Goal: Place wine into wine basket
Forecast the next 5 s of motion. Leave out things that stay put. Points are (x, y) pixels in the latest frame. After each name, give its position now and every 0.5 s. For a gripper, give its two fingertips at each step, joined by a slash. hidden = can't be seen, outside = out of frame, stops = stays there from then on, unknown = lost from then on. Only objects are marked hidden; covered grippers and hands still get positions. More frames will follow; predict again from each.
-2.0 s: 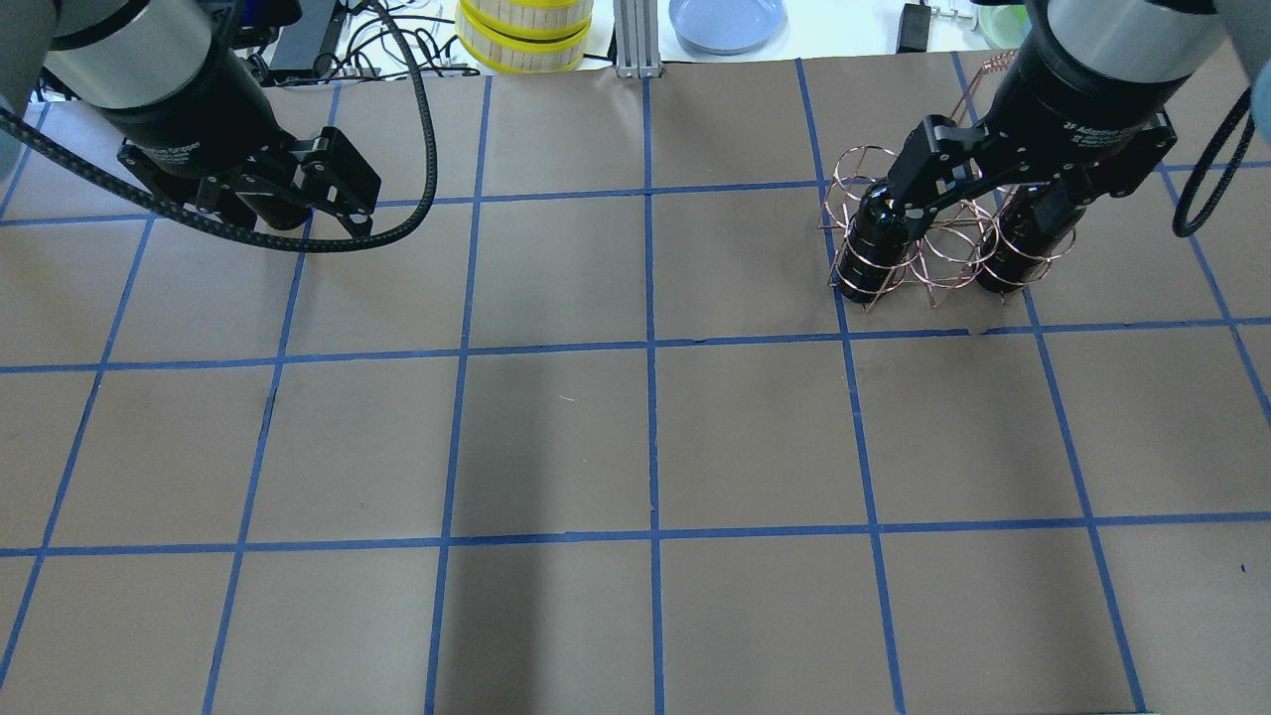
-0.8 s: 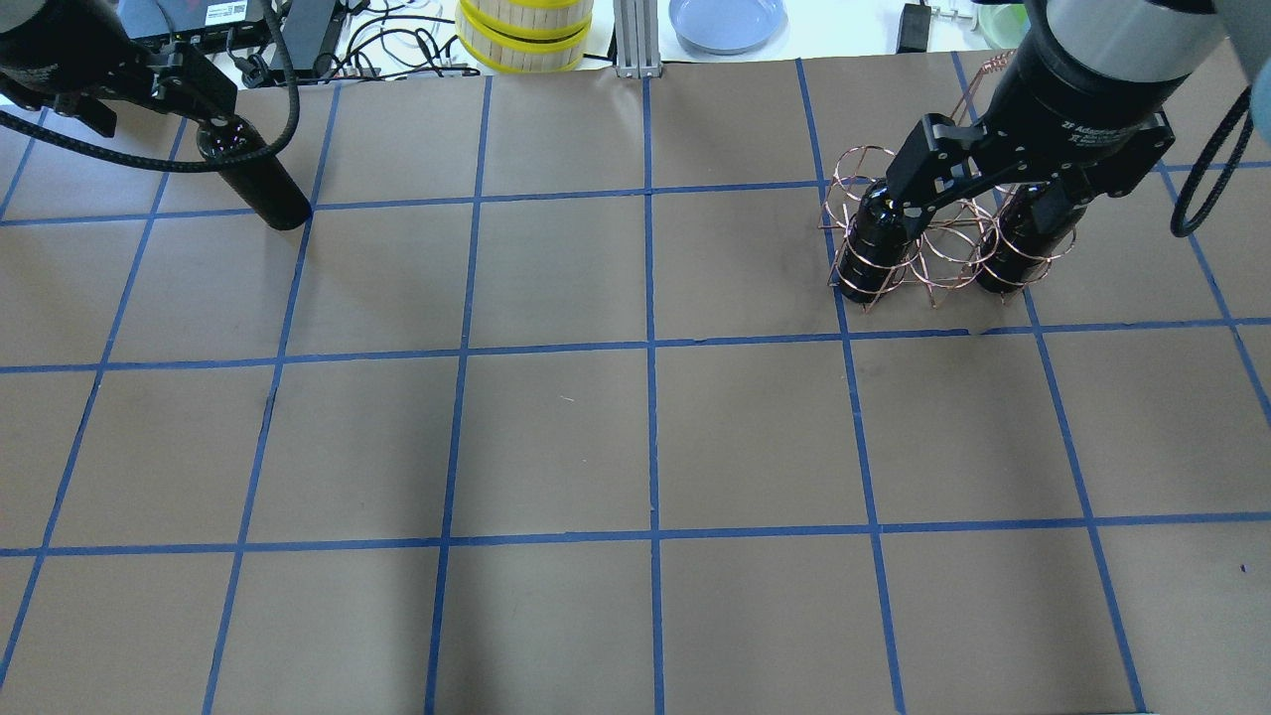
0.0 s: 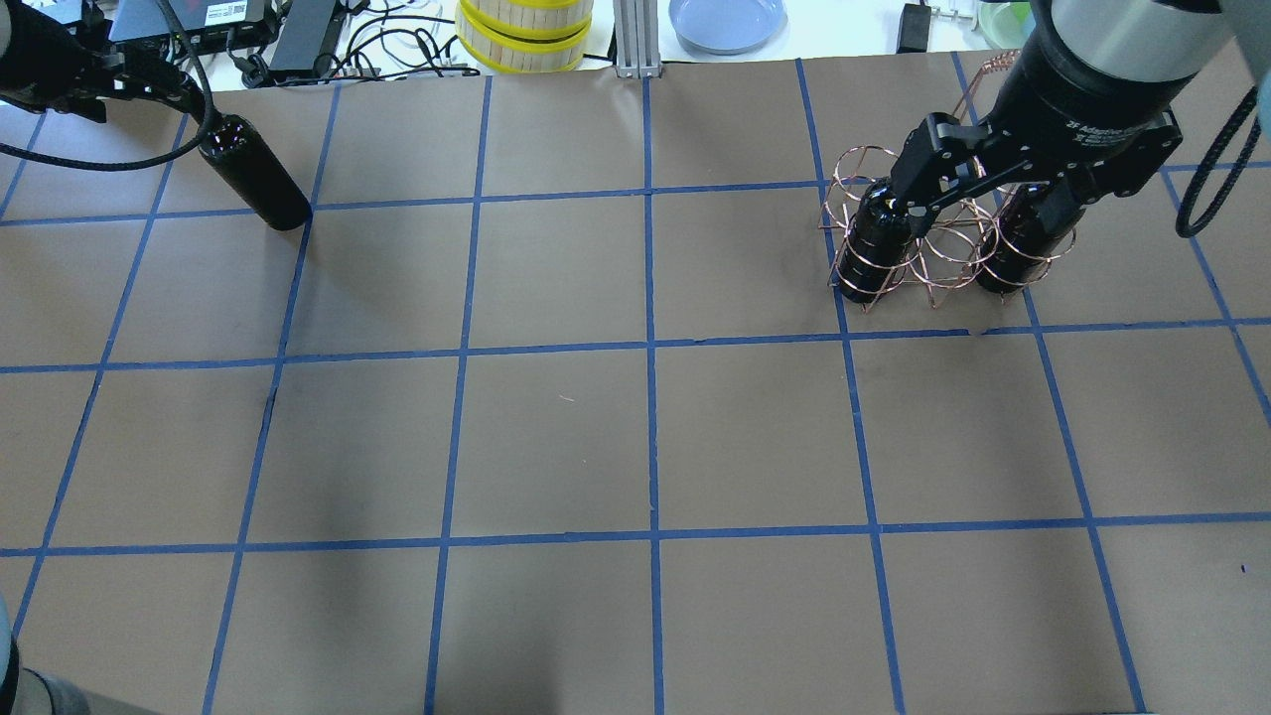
dark wine bottle: (248, 165) (248, 165) (248, 165) (248, 165) (248, 165) (249, 165) (250, 163) (248, 161) (275, 166) (360, 170) (474, 198)
robot's left gripper: (106, 113)/(184, 102) (133, 135)/(205, 125) (164, 125)/(231, 120) (159, 100)/(227, 97) (162, 95)/(227, 93) (169, 97)/(227, 95) (188, 101)/(217, 100) (187, 99)/(213, 98) (208, 99)/(235, 98) (300, 108)/(328, 105) (463, 127)/(494, 124)

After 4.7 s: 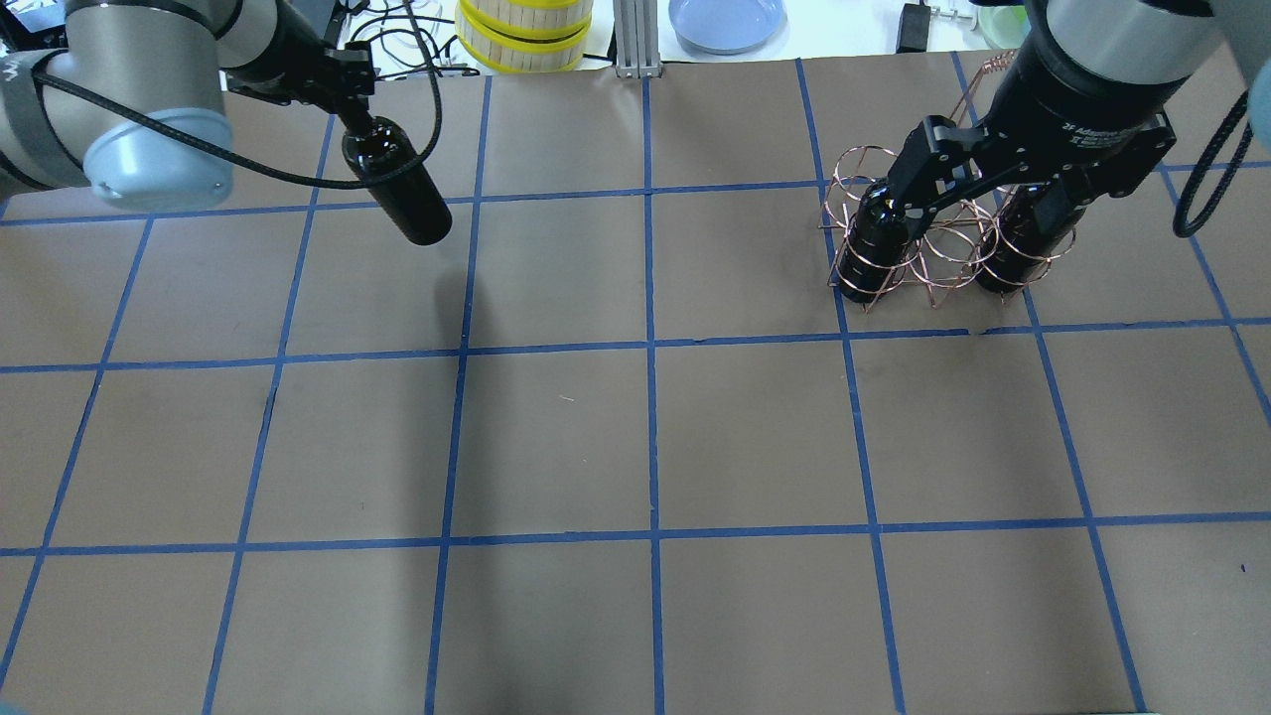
dark wine bottle: (391, 171) (513, 211) (605, 245) (623, 267) (617, 285) (612, 302) (610, 310) stops
robot's left gripper: (342, 104)/(371, 100) (505, 142)/(536, 139) (577, 192)/(608, 188) (595, 210)/(626, 206) (592, 231)/(622, 228) (585, 242)/(615, 238) (583, 249)/(613, 246) (585, 247)/(615, 244) (587, 248)/(617, 245) (586, 251)/(616, 248) (562, 249)/(637, 242)

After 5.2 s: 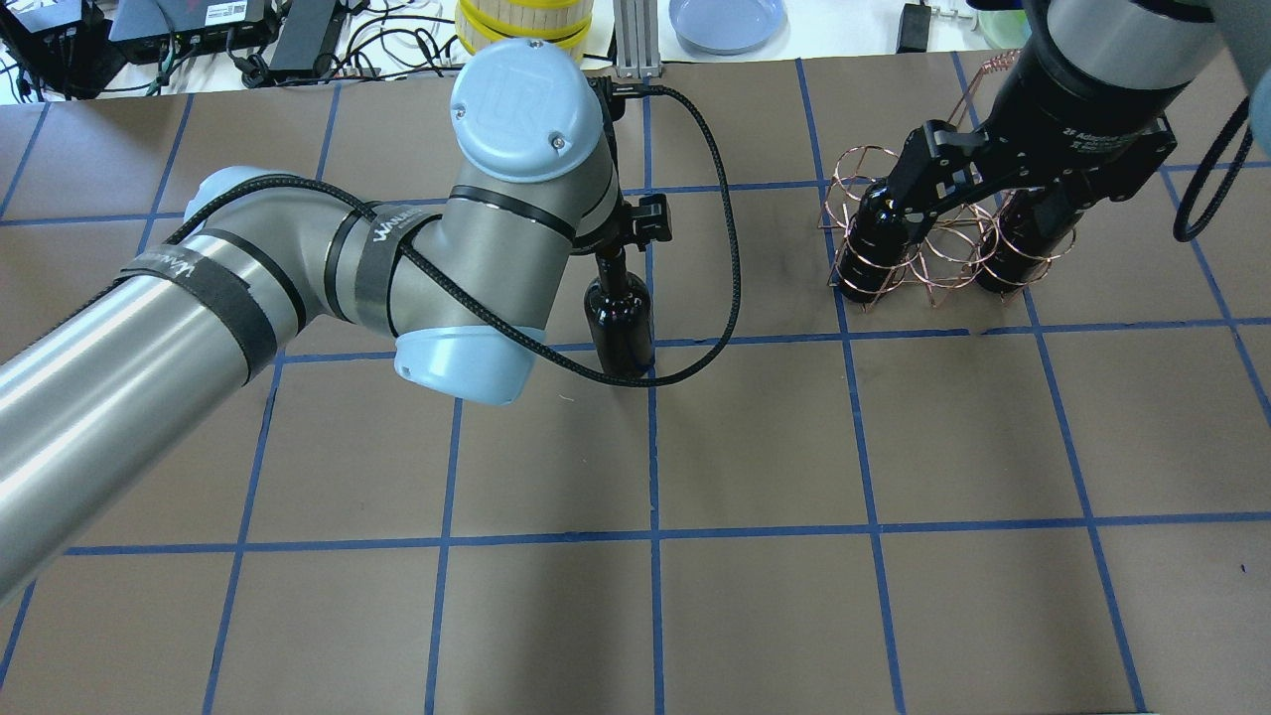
dark wine bottle: (620, 316) (620, 316) (620, 316) (620, 316) (620, 316) (620, 316) (620, 316) (621, 317) (621, 318) (644, 299) (671, 276)
robot's left gripper: (558, 244)/(639, 237) (504, 203)/(598, 195) (305, 145)/(407, 127) (214, 162)/(321, 151) (219, 172)/(325, 163) (234, 189)/(337, 182) stops
robot's right gripper: (919, 230)/(1039, 224) (917, 229)/(1036, 224) (850, 191)/(965, 203) (706, 201)/(812, 214) (608, 216)/(705, 226) (592, 226)/(685, 235) (593, 244)/(681, 253) (591, 265)/(671, 271) (597, 273)/(658, 275) (612, 271)/(642, 272) (648, 233)/(681, 234)

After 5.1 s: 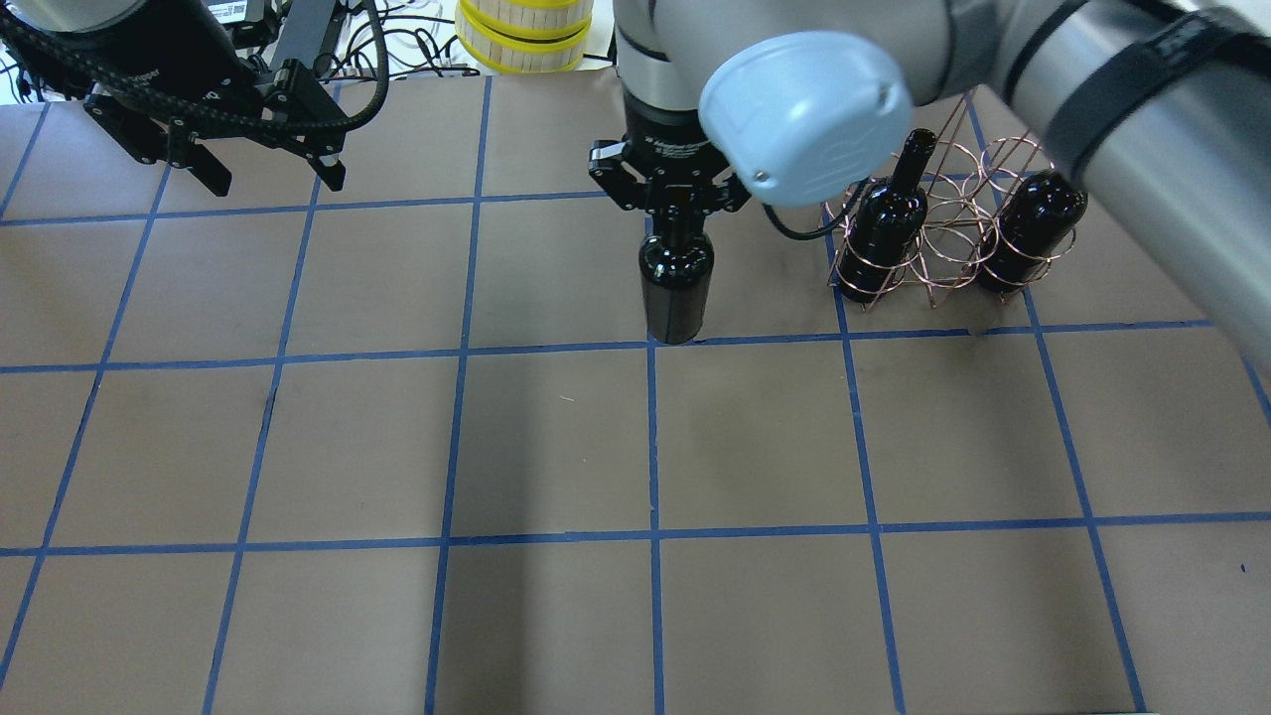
dark wine bottle: (675, 272) (834, 243) (976, 219) (1012, 155) (1009, 134) (1004, 147) (999, 159) (995, 161) (985, 182) (981, 204) (979, 225)
robot's left gripper: (232, 189)/(337, 182) (228, 188)/(334, 182) (225, 188)/(331, 183) (232, 197)/(337, 190) (236, 211)/(341, 205) stops
robot's right gripper: (667, 226)/(701, 226) (839, 188)/(879, 185) (1002, 154)/(1044, 145) (1044, 84)/(1084, 75) (1041, 69)/(1077, 60) (1036, 85)/(1071, 76) (1029, 95)/(1063, 86) (1024, 98)/(1058, 89) (1012, 123)/(1043, 113) (1003, 145)/(1031, 136) (999, 150)/(1030, 140)

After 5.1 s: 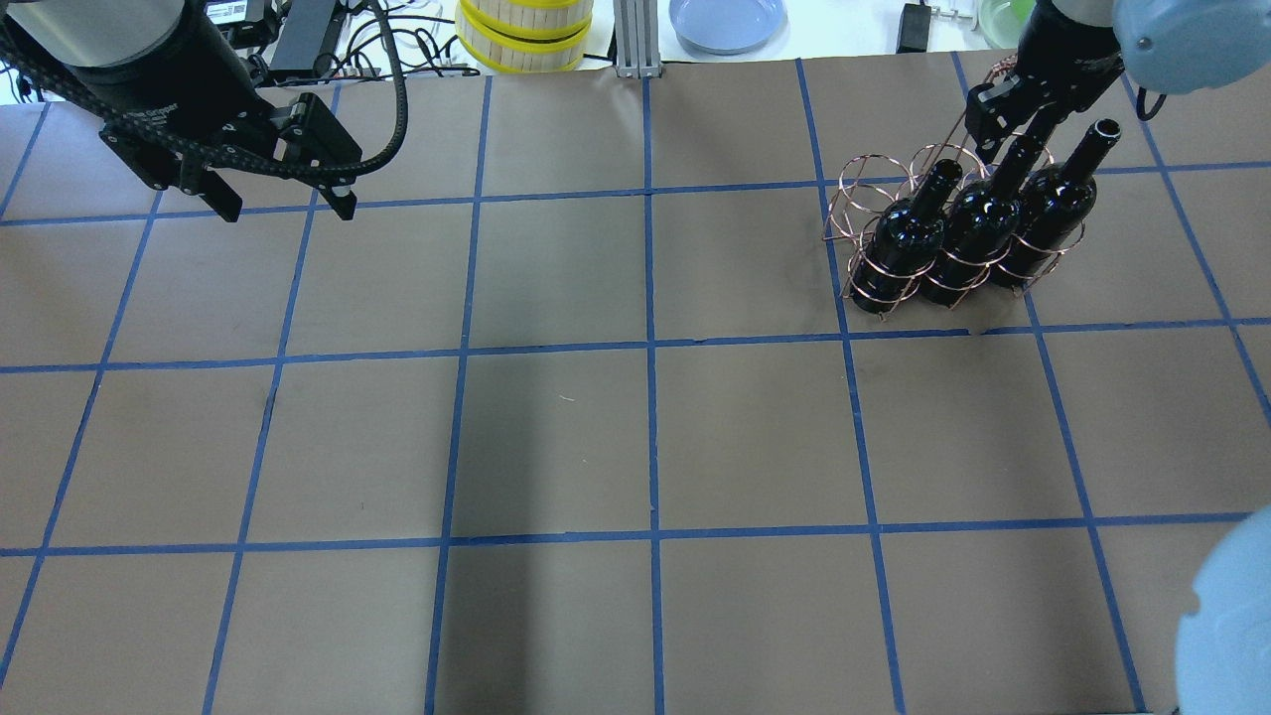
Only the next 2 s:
robot's right gripper: (996, 150)/(1035, 137) (990, 141)/(1076, 113) (1036, 145)/(1142, 112) (974, 177)/(1096, 152) (868, 190)/(989, 173)

